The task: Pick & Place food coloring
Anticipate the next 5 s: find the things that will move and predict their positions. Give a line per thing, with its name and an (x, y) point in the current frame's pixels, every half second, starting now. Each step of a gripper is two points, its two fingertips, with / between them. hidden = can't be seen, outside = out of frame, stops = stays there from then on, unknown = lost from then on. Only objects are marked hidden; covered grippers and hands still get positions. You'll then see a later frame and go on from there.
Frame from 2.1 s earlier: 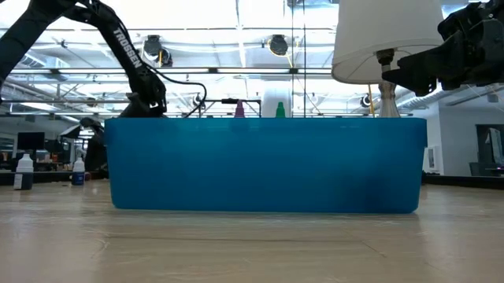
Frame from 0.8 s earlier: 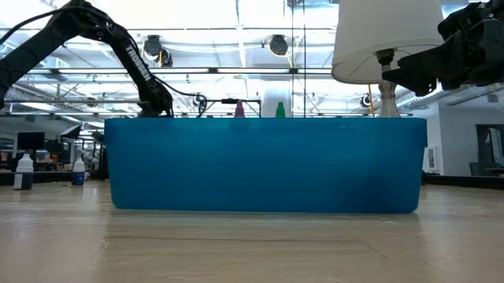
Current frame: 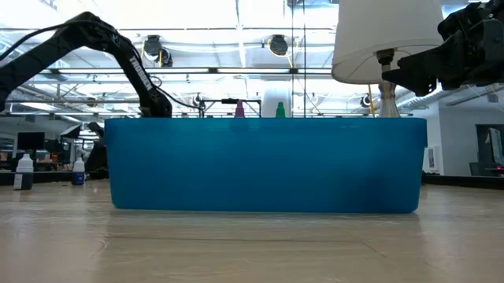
red food coloring bottle: (79, 178) (77, 178) (69, 178) (69, 178) (70, 178) (71, 178) (74, 178) (75, 178) (80, 177) (165, 108) (191, 95)
robot's left gripper: (81, 169)/(81, 169) (80, 172)/(80, 172) (110, 177)/(110, 177) (64, 160)/(70, 162) (54, 180)/(78, 185) (63, 187)/(83, 190) (61, 189)/(78, 191) (59, 189)/(75, 191) (74, 186)/(79, 187) (142, 126)/(145, 127) (203, 86)/(203, 85)
robot's right gripper: (393, 65)/(382, 76) (393, 65)/(382, 76) (393, 65)/(382, 76) (393, 65)/(382, 76) (393, 65)/(382, 76) (393, 65)/(382, 76) (393, 65)/(382, 76) (393, 65)/(382, 76) (393, 65)/(382, 76) (393, 65)/(382, 76) (393, 53)/(382, 61)

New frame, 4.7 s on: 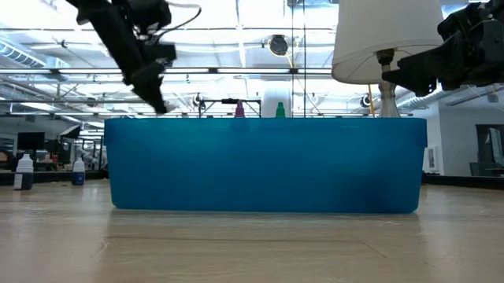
red food coloring bottle: (165, 108) (208, 86) (211, 101) (223, 103) (237, 94) (244, 87) (241, 90) (238, 92) (239, 92) (252, 71) (276, 50)
robot's left gripper: (168, 113)/(169, 113) (213, 92)/(213, 92) (218, 109)/(218, 110) (222, 105)/(221, 106) (243, 95)/(243, 96) (247, 92)/(246, 92) (244, 94)/(244, 95) (240, 97)/(240, 98) (242, 96)/(241, 97) (246, 84)/(246, 84) (249, 55)/(244, 49)
robot's right gripper: (393, 65)/(382, 76) (394, 37)/(384, 44) (400, 8)/(387, 36) (347, 40)/(348, 58) (271, 67)/(275, 75) (261, 65)/(264, 77) (240, 79)/(244, 90) (241, 82)/(245, 91) (243, 90)/(245, 93) (251, 77)/(251, 78) (284, 29)/(283, 30)

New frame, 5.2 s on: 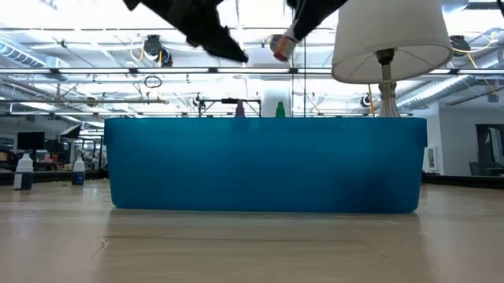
robot's left gripper: (250, 60)/(246, 54) (232, 62)/(231, 55) (232, 58)/(231, 51) (231, 59)/(231, 52) (229, 56)/(226, 48) (206, 104)/(206, 98) (166, 126)/(158, 124) (158, 128)/(149, 126) (158, 128)/(150, 127) (148, 134)/(139, 134) (146, 165)/(133, 172)
robot's right gripper: (297, 39)/(295, 40) (316, 126)/(313, 126) (315, 168)/(313, 167) (309, 134)/(300, 135) (298, 24)/(297, 28) (319, 31)/(322, 32) (334, 60)/(336, 59) (370, 69)/(369, 72) (398, 66)/(391, 73) stops

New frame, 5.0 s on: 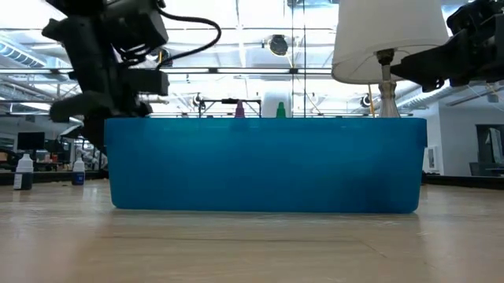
small dark bottle: hidden hidden hidden hidden hidden hidden (191, 135) (181, 179) (176, 179) hidden hidden
robot's left gripper: (146, 165)/(133, 172) (159, 164)/(148, 169) (160, 173)/(148, 178) (158, 175)/(149, 178) (156, 175)/(153, 177) (162, 113)/(160, 113) (197, 128)/(192, 128) (197, 181)/(189, 183) (207, 165)/(189, 167) (193, 71)/(178, 64) (33, 99)/(26, 91)

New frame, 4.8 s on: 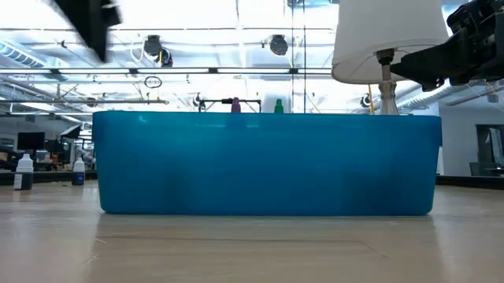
small dark bottle: hidden hidden hidden hidden hidden hidden (93, 61) (195, 100) (255, 132) (254, 154) (252, 176)
robot's left gripper: (109, 67)/(97, 55) outside outside outside outside outside (131, 31)/(128, 23) (262, 62)/(261, 59) (260, 146)/(258, 146) (244, 173)/(242, 174) (256, 172)/(252, 174)

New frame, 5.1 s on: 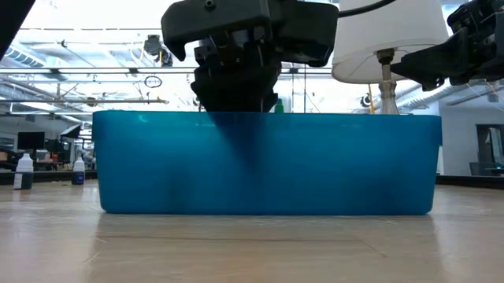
robot's left gripper: (259, 172)/(256, 173) (259, 140)/(256, 136) (201, 50)/(195, 41) (97, 70)/(96, 71) (32, 126)/(45, 123) (18, 159)/(36, 160) (17, 173)/(36, 175) (20, 173)/(39, 175) (11, 181)/(28, 187) (13, 181)/(30, 187) (17, 183)/(22, 185)

